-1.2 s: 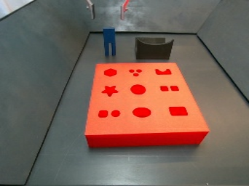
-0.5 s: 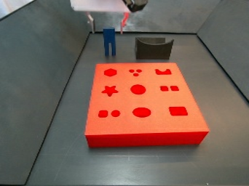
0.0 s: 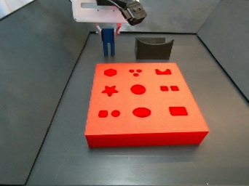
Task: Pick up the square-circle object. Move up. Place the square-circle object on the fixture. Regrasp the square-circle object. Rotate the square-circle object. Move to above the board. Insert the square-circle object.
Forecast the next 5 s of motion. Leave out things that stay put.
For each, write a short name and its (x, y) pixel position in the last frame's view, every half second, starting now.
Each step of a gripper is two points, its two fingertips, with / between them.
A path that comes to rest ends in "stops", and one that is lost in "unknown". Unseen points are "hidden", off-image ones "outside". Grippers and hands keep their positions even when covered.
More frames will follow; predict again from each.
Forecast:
blue two-legged square-circle peg: (109, 41) (105, 30) (102, 16) (99, 3) (98, 0) hidden hidden (115, 12) (114, 42) (110, 79) (105, 91)
gripper: (115, 42)/(104, 42) (113, 32)/(101, 32) (110, 14)/(97, 15) outside outside outside outside (129, 11)/(106, 10) (126, 48)/(104, 48) (122, 83)/(101, 84) (118, 96)/(96, 97)

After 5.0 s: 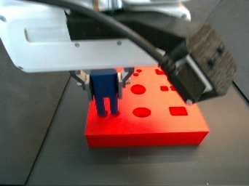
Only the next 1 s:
blue two-legged square-circle peg: (105, 91) (112, 93) (114, 93)
red board with shaped holes: (144, 103) (147, 103) (149, 102)
gripper: (118, 96)/(96, 97) (125, 98)/(104, 99) (127, 98)/(106, 98)

